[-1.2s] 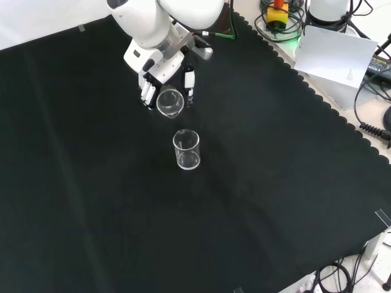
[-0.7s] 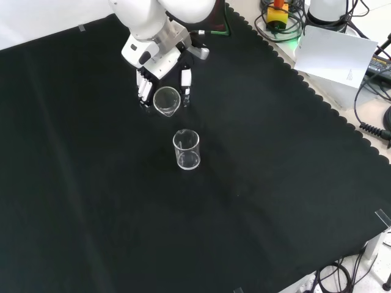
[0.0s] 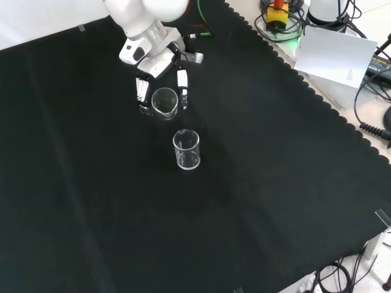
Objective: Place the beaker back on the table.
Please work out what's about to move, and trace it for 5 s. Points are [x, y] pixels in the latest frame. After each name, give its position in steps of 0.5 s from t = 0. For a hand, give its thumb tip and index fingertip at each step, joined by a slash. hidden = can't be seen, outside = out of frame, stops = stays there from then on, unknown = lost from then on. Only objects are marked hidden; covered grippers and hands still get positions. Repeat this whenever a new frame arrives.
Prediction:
clear glass beaker: [165, 104] [168, 116] [161, 120] [158, 123] stops
five-fingered robot hand: [184, 107]/[148, 114] [186, 118]/[151, 125] [180, 122]/[145, 128] [175, 125]/[141, 131] [172, 126]/[139, 131] [172, 126]/[139, 131] [172, 128]/[139, 132] [175, 127]/[143, 132] [175, 124]/[142, 131] [172, 117]/[138, 125] [172, 113]/[137, 120]

